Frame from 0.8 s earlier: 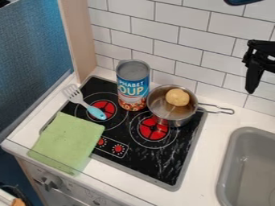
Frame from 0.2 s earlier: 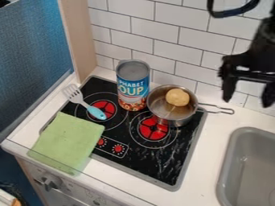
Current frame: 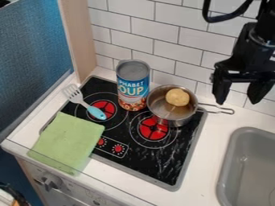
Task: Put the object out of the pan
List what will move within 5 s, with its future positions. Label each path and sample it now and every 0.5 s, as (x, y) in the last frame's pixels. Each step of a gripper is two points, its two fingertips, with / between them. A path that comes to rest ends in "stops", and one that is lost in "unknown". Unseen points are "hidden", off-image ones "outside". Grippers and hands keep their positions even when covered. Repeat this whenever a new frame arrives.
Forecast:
yellow potato: (177, 97) (177, 97) (177, 97) (177, 97) (177, 97) (177, 98) (176, 102) (174, 103) (171, 104) (171, 92) (169, 82)
black robot gripper: (220, 104)/(254, 103) (201, 103)/(221, 91) (179, 99)/(190, 85) (169, 100)/(180, 84) (169, 105)/(180, 88) (170, 107)/(179, 92) (172, 112)/(179, 96) (171, 115)/(177, 99) (169, 116)/(174, 101) (169, 104)/(174, 90) (165, 95)/(173, 81)

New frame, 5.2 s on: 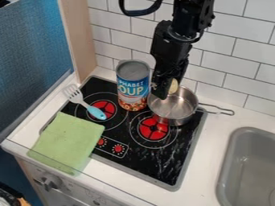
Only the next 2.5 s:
yellow potato: (167, 85) (151, 112) (132, 136) (132, 141) stops
black robot gripper: (161, 98)/(171, 82) (143, 125)/(156, 108) (126, 150)/(137, 132) (126, 155)/(138, 136) (123, 158)/(140, 133) (119, 156)/(140, 130)

